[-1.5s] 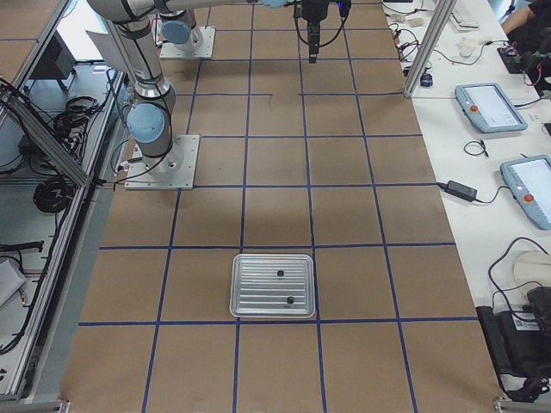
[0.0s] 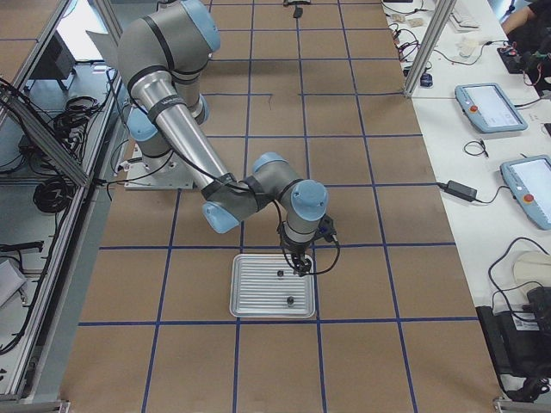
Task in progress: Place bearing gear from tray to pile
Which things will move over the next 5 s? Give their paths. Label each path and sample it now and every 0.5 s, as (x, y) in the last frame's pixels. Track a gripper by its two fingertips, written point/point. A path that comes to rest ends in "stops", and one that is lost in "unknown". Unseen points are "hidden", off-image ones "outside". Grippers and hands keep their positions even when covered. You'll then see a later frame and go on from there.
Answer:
small black bearing gear: (281, 274) (281, 274) (281, 274) hidden hidden hidden hidden (312, 209) (310, 184) (306, 141) (303, 98)
robot's right gripper: (285, 245)/(297, 271) (276, 254)/(288, 279) (276, 259)/(289, 282) (275, 261)/(288, 284) (273, 264)/(283, 283) (275, 270)/(280, 279) (280, 272)/(283, 279) (303, 230)/(307, 235) (320, 143)/(323, 147) (309, 93)/(310, 97) (303, 88)/(302, 91)

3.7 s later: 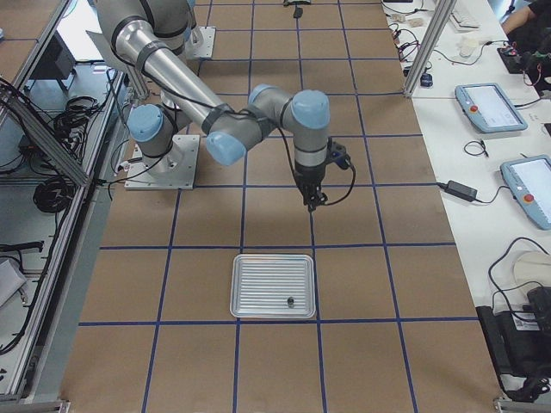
small black bearing gear: (312, 209) (308, 166) (305, 123) (302, 91) stops
robot's left gripper: outside outside outside outside outside outside (302, 31)/(305, 41) (299, 71)/(302, 84) (301, 83)/(304, 95) (300, 87)/(302, 96) (303, 87)/(304, 90)
robot's right gripper: (312, 192)/(315, 197) (317, 115)/(319, 119) (307, 87)/(307, 91) (300, 88)/(300, 91) (300, 86)/(300, 92) (311, 79)/(313, 94) (320, 119)/(326, 137) (315, 189)/(329, 209) (296, 248)/(309, 272) (281, 277)/(295, 301) (283, 282)/(297, 306)

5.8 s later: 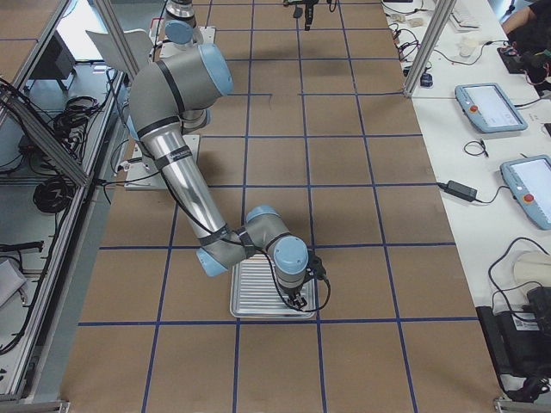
small black bearing gear: hidden hidden hidden (298, 277) (301, 214) (302, 161) (301, 129) (300, 97) (300, 92) stops
robot's left gripper: (308, 26)/(308, 29) (292, 7)/(291, 9) (284, 11)/(284, 13) (286, 9)/(287, 14) (297, 6)/(300, 13) (307, 13)/(312, 21) (308, 23)/(315, 29) (306, 23)/(312, 29) (304, 26)/(310, 33) (301, 31)/(307, 39) (296, 42)/(301, 51)
robot's right gripper: (284, 285)/(296, 305) (287, 292)/(292, 300) (288, 292)/(291, 299) (297, 274)/(301, 281) (305, 209)/(307, 215) (298, 140)/(299, 146) (294, 100)/(294, 104) (298, 93)/(300, 96) (300, 90)/(301, 93) (301, 81)/(306, 91) (310, 73)/(316, 90)

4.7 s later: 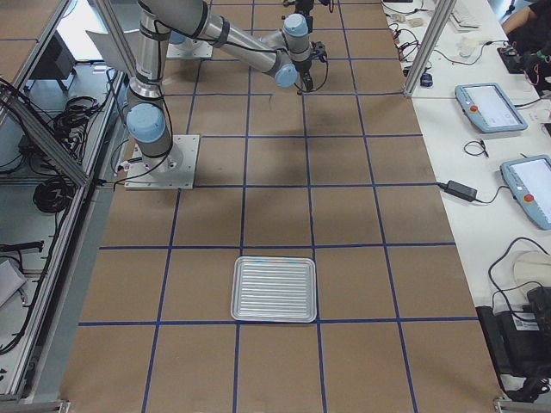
robot's left gripper: (300, 33)/(306, 40) (295, 47)/(299, 57) (297, 73)/(300, 83) (295, 82)/(297, 93) (298, 84)/(300, 93) (299, 85)/(301, 94) (299, 88)/(299, 92) (304, 72)/(305, 75) (301, 29)/(301, 32) (289, 12)/(289, 14) (288, 15)/(288, 17)
robot's right gripper: (304, 76)/(310, 90) (314, 72)/(319, 89) (313, 50)/(315, 67) (311, 44)/(311, 61) (313, 45)/(314, 62) (307, 51)/(308, 68) stops

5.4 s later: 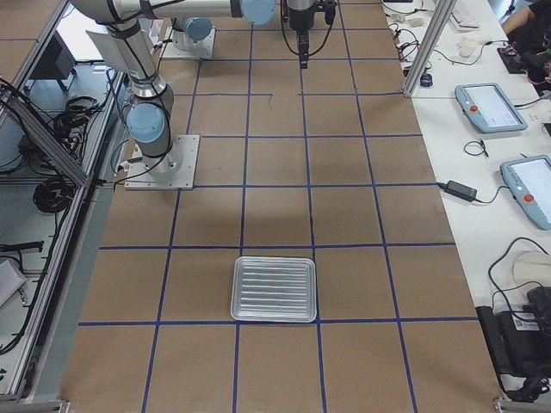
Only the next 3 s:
robot's left gripper: (286, 18)/(286, 20) (285, 18)/(286, 20) (285, 14)/(285, 19) (295, 4)/(296, 14) outside outside outside

